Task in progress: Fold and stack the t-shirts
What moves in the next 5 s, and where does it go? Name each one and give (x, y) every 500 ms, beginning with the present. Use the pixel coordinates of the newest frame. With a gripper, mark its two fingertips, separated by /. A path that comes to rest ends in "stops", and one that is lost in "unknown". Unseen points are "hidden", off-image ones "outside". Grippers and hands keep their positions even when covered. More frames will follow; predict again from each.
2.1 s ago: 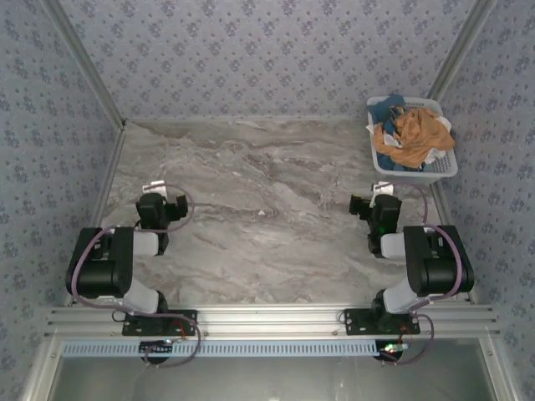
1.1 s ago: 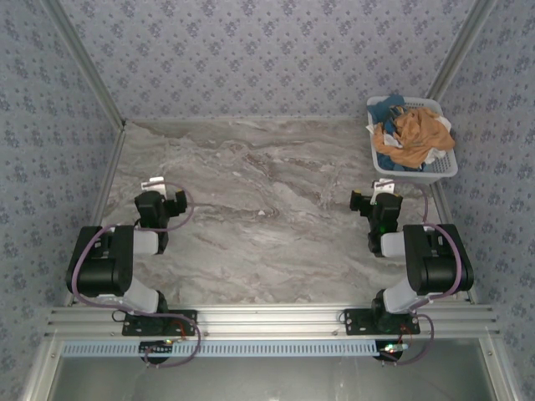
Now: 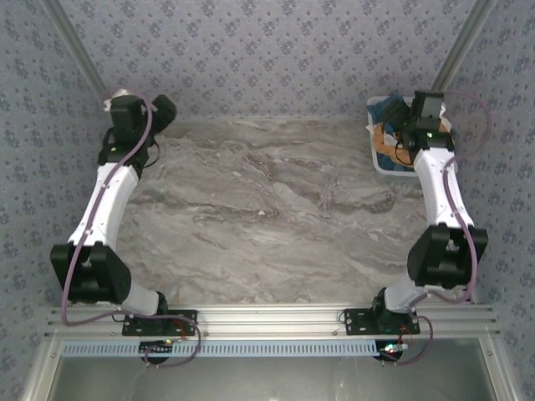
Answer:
orange printed t-shirt: (414, 137) (410, 132) (400, 121) (310, 155) (267, 183) (256, 208) (256, 218) (253, 222) (247, 220) (252, 201) (265, 167)
robot's left gripper: (144, 123)/(165, 103) (212, 130)/(231, 117) (212, 135)/(230, 123) (186, 146)/(208, 133) (190, 168)/(210, 157) (217, 201)/(237, 190) (239, 222)/(260, 210) (236, 225)/(236, 225) (222, 219)/(222, 219) (214, 193)/(214, 193) (214, 144)/(214, 144)
robot's right gripper: (391, 111)/(409, 131) (399, 134)/(409, 145) (395, 91)/(395, 92) (316, 67)/(317, 67) (269, 204)/(270, 204) (259, 229)/(268, 225) (292, 202)/(306, 205) (277, 191)/(288, 194) (262, 206)/(271, 207) (292, 174)/(293, 174) (322, 154)/(322, 154)

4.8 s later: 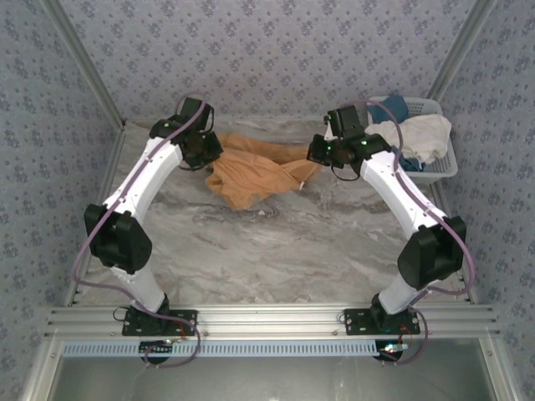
orange printed t-shirt: (259, 168) (273, 165) (248, 183) (271, 131) (272, 130) (254, 179) (255, 181) (255, 181) (255, 181) (261, 174) (261, 166)
robot's left gripper: (213, 158)/(213, 158) (215, 123)/(215, 123) (168, 133)/(168, 133) (197, 63)/(197, 63) (191, 42)/(191, 42) (165, 124)/(178, 111) (209, 218)/(219, 210) (207, 238)/(222, 226) (233, 244)/(245, 232) (227, 221)/(227, 221) (192, 170)/(192, 170)
robot's right gripper: (311, 153)/(312, 154) (336, 153)/(336, 153) (300, 209)/(300, 209) (336, 128)/(337, 129) (308, 124)/(309, 124) (231, 214)/(243, 213) (315, 175)/(323, 179) (324, 187)/(339, 195) (327, 179)/(340, 185) (328, 178)/(329, 179) (343, 135)/(344, 136)

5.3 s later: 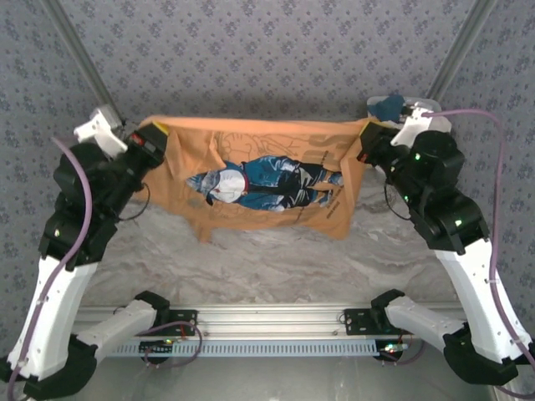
orange printed t-shirt: (249, 173) (250, 180) (244, 181) (242, 178) (242, 178) (242, 178) (242, 178) (242, 178) (240, 171) (231, 150) (226, 144)
robot's left gripper: (163, 125)/(163, 125) (196, 109)/(206, 99) (182, 206)/(193, 197) (172, 256)/(184, 246) (177, 248)/(177, 248) (174, 243)/(174, 243) (174, 243)/(174, 243) (175, 243)/(175, 243) (174, 215)/(174, 215) (129, 124)/(129, 124) (96, 52)/(96, 52)
robot's right gripper: (366, 123)/(367, 123) (339, 101)/(349, 107) (321, 167)/(333, 172) (316, 207)/(328, 212) (324, 206)/(335, 211) (323, 222)/(331, 227) (318, 218)/(325, 223) (318, 220)/(324, 224) (318, 191)/(319, 191) (335, 112)/(336, 112) (355, 91)/(355, 91)

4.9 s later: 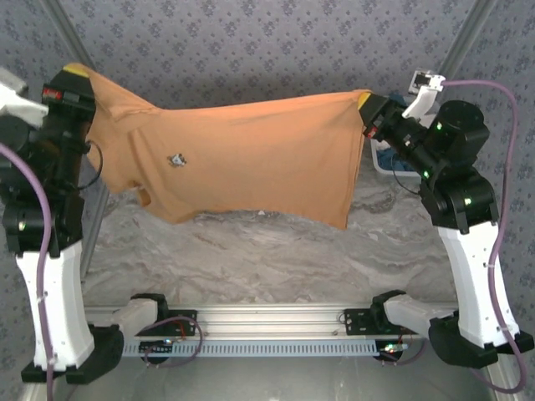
orange printed t-shirt: (225, 155) (229, 102) (234, 50) (253, 145) (255, 165) (257, 186) (260, 188) stops
robot's left gripper: (81, 68)/(81, 68) (141, 37)/(141, 37) outside (193, 211)/(193, 211) (201, 247)/(201, 247) (204, 267)/(204, 267) (204, 270)/(204, 270) (194, 267)/(194, 267) (181, 270)/(188, 264) (202, 264)/(215, 262) (222, 259)/(222, 259)
robot's right gripper: (362, 96)/(362, 96) (335, 83)/(335, 84) (376, 29)/(377, 29) (335, 178)/(336, 178) (336, 209)/(337, 209) (354, 223)/(354, 224) (359, 225)/(359, 225) (358, 223)/(359, 223) (354, 231)/(354, 232) (352, 228)/(363, 233) (352, 229)/(362, 234)

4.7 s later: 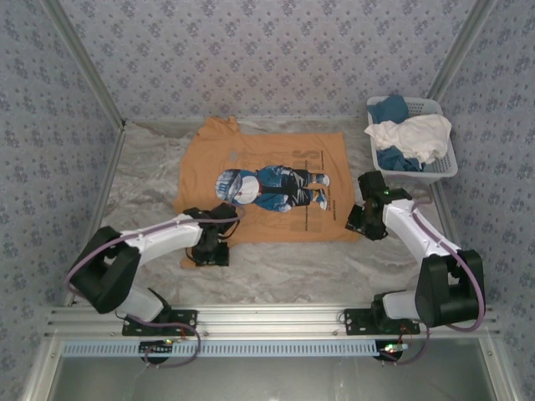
orange printed t-shirt: (259, 190) (259, 191) (259, 192) (253, 194) (244, 197) stops
robot's left gripper: (209, 264)/(221, 264) (234, 255)/(234, 255) (223, 243)/(234, 239) (193, 195)/(197, 191) (171, 212)/(175, 207) (174, 210)/(181, 201) (190, 294)/(202, 286) (208, 293)/(208, 293) (198, 294)/(198, 294) stops
robot's right gripper: (352, 228)/(362, 233) (353, 229)/(362, 234) (347, 222)/(356, 226) (325, 209)/(334, 212) (305, 207)/(314, 210) (315, 207)/(327, 212) (318, 221)/(332, 226) (327, 239)/(340, 244) (337, 238)/(346, 243) (342, 233)/(351, 237) (344, 238)/(346, 239)

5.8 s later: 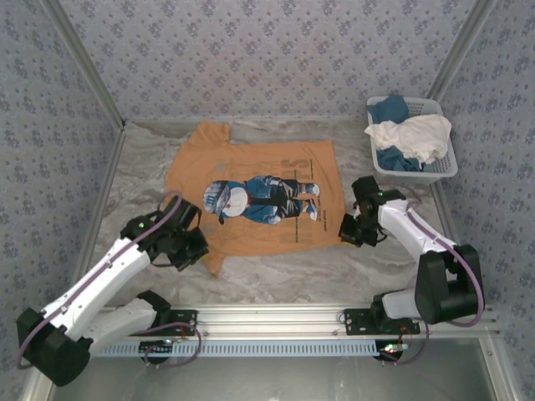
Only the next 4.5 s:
orange printed t-shirt: (249, 200) (250, 188) (250, 182) (250, 180) (250, 180) (250, 180) (250, 180) (251, 184) (253, 192) (256, 200)
robot's left gripper: (204, 255)/(204, 255) (200, 201)/(200, 201) (195, 179)/(195, 179) (188, 178)/(188, 178) (184, 179)/(184, 179) (181, 178)/(184, 176) (176, 205)/(182, 199) (173, 217)/(177, 214) (173, 230)/(179, 223) (198, 225)/(207, 217)
robot's right gripper: (346, 243)/(346, 243) (341, 216)/(341, 216) (340, 204)/(341, 204) (342, 199)/(342, 200) (340, 195)/(340, 195) (335, 191)/(342, 195) (335, 198)/(345, 203) (330, 212)/(337, 215) (333, 230)/(344, 234) (311, 205)/(323, 210)

